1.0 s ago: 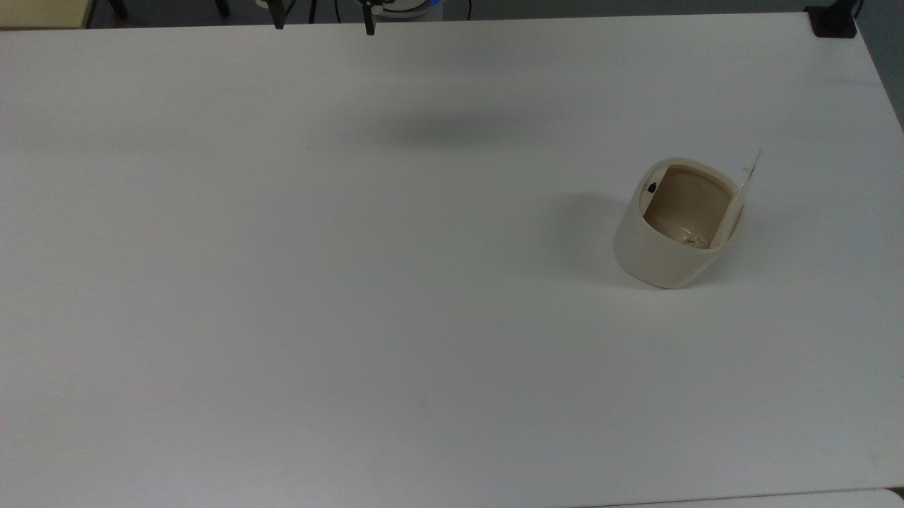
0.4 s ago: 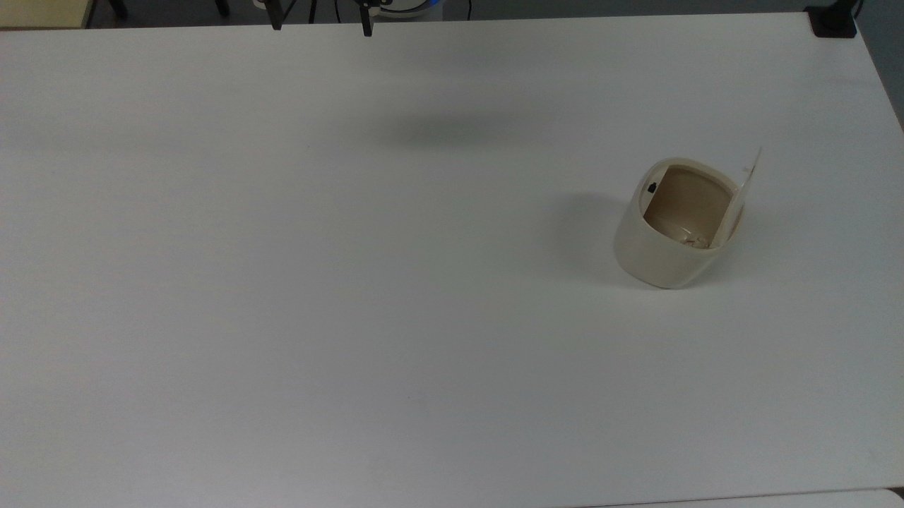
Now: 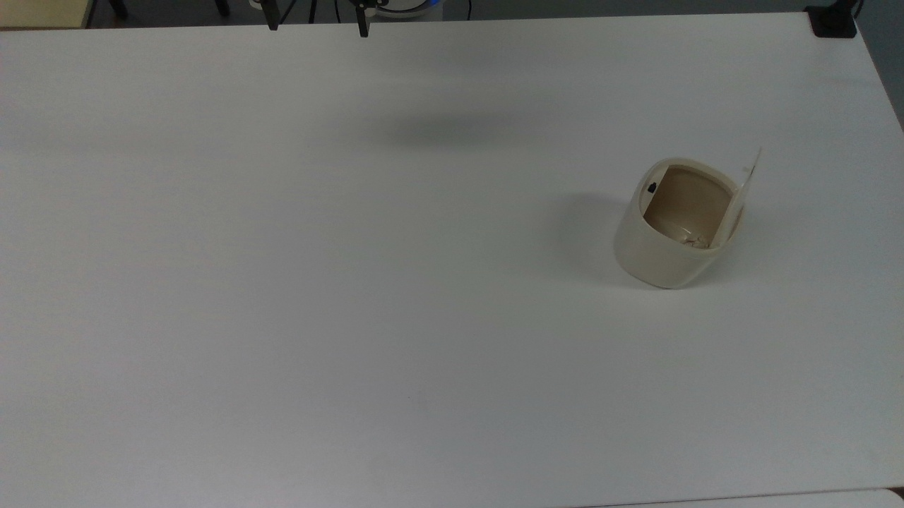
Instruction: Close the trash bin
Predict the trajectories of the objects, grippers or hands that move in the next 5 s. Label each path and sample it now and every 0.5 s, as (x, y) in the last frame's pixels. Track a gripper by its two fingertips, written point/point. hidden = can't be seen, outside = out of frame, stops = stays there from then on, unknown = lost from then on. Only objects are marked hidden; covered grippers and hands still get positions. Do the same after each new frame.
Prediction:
gripper: (281, 21)/(363, 28) (284, 26)/(365, 32) (344, 63)/(423, 54) (471, 67)/(529, 31) (533, 62)/(549, 44) (608, 71)/(608, 71) (735, 113)/(735, 113) (802, 119)/(803, 119) (799, 174)/(799, 173) (773, 178)/(773, 177) (743, 180)/(743, 179)

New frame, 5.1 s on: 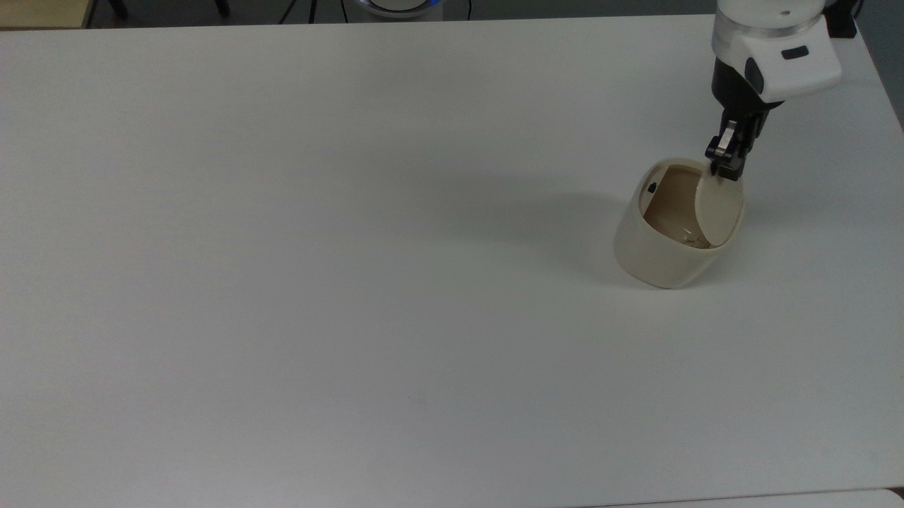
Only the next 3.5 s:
beige trash bin lid: (719, 199) (701, 200) (691, 203) stops
gripper: (732, 178)/(732, 178) (696, 192)/(696, 192) (674, 198)/(674, 198) (671, 199)/(671, 198) (672, 179)/(672, 178) (576, 86)/(577, 85) (410, 49)/(461, 36) (317, 39)/(394, 45)

